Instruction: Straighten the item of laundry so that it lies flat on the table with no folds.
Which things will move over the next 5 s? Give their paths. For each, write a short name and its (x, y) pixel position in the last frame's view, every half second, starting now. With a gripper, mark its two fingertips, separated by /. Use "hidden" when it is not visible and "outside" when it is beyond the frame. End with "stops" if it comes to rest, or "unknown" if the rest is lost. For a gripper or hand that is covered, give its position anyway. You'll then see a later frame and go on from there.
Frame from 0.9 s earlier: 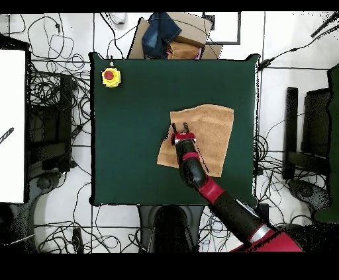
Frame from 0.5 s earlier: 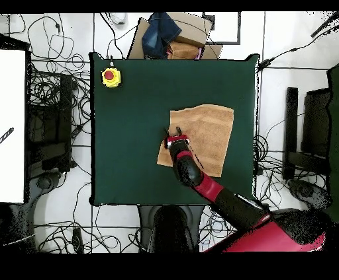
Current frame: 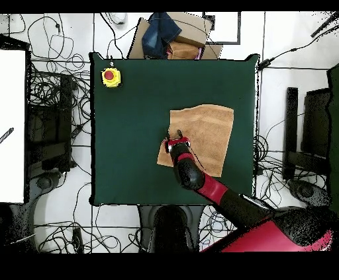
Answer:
gripper: (167, 132)/(176, 130) (169, 136)/(177, 133) (165, 138)/(174, 135) (170, 138)/(178, 135) (172, 135)/(180, 133) (171, 134)/(179, 132) (171, 134)/(179, 132) (167, 127)/(175, 125) (169, 119)/(177, 117) (175, 119)/(183, 117) (172, 119)/(181, 117)

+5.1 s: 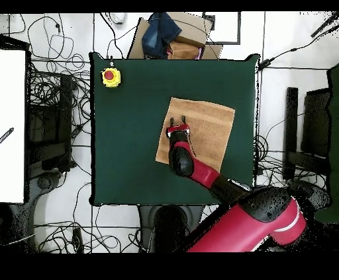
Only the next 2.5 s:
gripper: (173, 118)/(181, 116) (178, 116)/(186, 115) (176, 115)/(185, 114) (169, 111)/(178, 110) stops

